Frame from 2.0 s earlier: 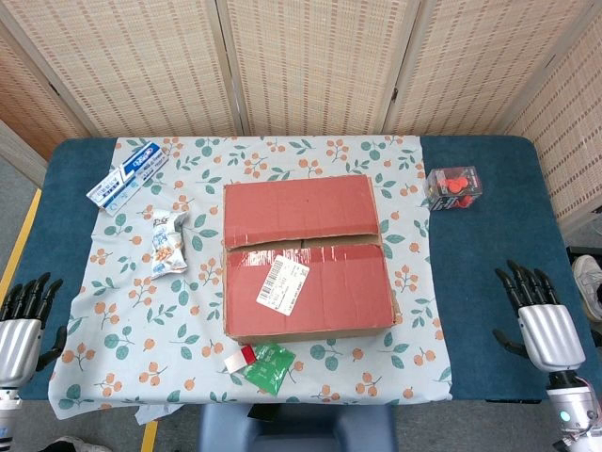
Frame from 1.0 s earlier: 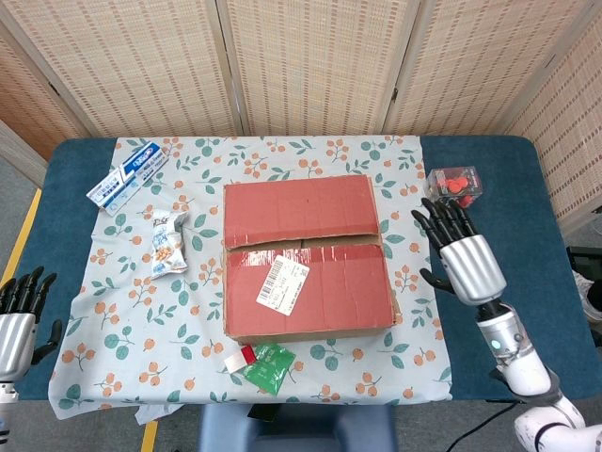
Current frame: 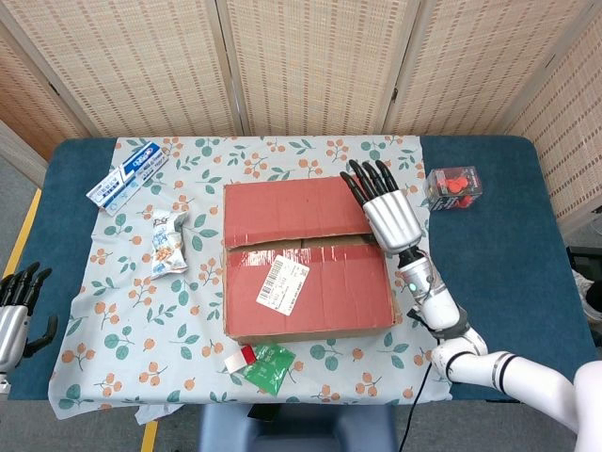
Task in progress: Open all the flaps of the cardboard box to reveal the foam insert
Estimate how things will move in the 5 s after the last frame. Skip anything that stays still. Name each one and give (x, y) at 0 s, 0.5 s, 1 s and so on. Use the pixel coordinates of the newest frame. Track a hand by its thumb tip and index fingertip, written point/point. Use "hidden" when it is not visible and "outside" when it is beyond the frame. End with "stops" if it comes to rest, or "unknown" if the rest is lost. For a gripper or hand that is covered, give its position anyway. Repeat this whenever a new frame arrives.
cardboard box with red flaps: (307, 259) (306, 255) (305, 243) (307, 255) (307, 257) (307, 257) (307, 257) (306, 258) (306, 265) (307, 289) (306, 289)
left robot hand: (54, 315)/(51, 269) (41, 313)/(34, 267) (22, 309)/(11, 264) (7, 309)/(0, 264) (8, 307)/(0, 261) (9, 305)/(0, 260) (10, 304)/(0, 259) (12, 304)/(1, 259) (19, 304)/(5, 258) (27, 304)/(16, 259) (31, 304)/(20, 258)
right robot hand: (361, 235)/(341, 173) (353, 197)/(336, 132) (355, 151)/(346, 97) (353, 162)/(344, 108) (357, 235)/(343, 180) (363, 256)/(351, 202) (372, 268)/(356, 218) (376, 288)/(350, 236) (399, 323)/(364, 258) (435, 406)/(395, 324) (423, 377)/(397, 339)

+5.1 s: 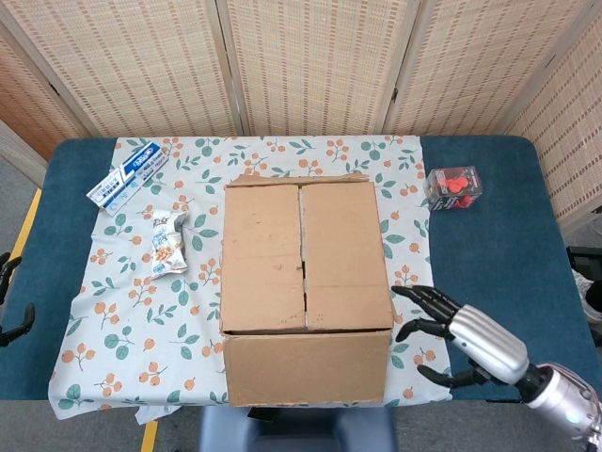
cardboard box with red flaps: (306, 288) (306, 286) (306, 286) (306, 286) (306, 286) (311, 285) (315, 283) (320, 280) (327, 277) (317, 283) (320, 283)
left robot hand: (31, 304)/(21, 258) (21, 305)/(8, 260) (11, 304)/(0, 259) (8, 303)/(0, 258) (6, 303)/(0, 258) (9, 303)/(0, 258) (16, 302)/(2, 257) (24, 300)/(13, 256) (31, 298)/(22, 254) (47, 292)/(46, 254) (109, 273)/(137, 262)
right robot hand: (419, 368)/(397, 340) (333, 302)/(349, 283) (289, 298)/(308, 274) (287, 296)/(304, 273) (291, 293)/(306, 269) (308, 286)/(313, 253) (328, 274)/(330, 234) (385, 263)/(391, 237) (451, 262)/(441, 237) (468, 279)/(477, 242) (517, 294)/(529, 256)

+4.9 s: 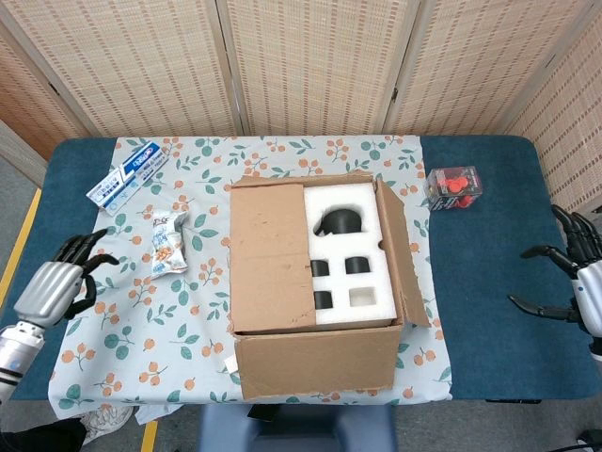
left robot hand: (88, 277)/(119, 263) (190, 256)/(210, 260) (257, 255)/(272, 264) (283, 264)/(297, 263) (293, 264)/(306, 263) (299, 260)/(314, 255) (296, 263)/(311, 259) (294, 266)/(310, 260) (293, 267)/(309, 258) (282, 255)/(299, 245) (260, 237)/(274, 231)
right robot hand: (509, 296)/(521, 256) (548, 289)/(558, 256) (567, 285)/(572, 256) (565, 283)/(571, 254) (573, 281)/(573, 256) (574, 281)/(574, 256) (576, 283)/(573, 257) (578, 286)/(573, 259) (581, 288)/(573, 260) (577, 290)/(571, 258) (572, 292)/(569, 255)

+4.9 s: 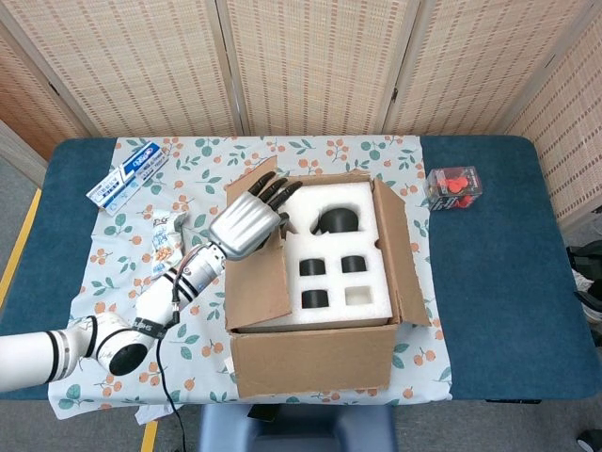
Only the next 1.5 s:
cardboard box with red flaps: (317, 281) (315, 280) (304, 278) (290, 278)
left robot hand: (268, 240)/(284, 235) (227, 227)/(238, 218) (181, 223)/(196, 209) (138, 217)/(158, 198)
right robot hand: (575, 292)/(569, 256) (563, 293)/(565, 253) (553, 293)/(555, 254) (546, 292)/(549, 255)

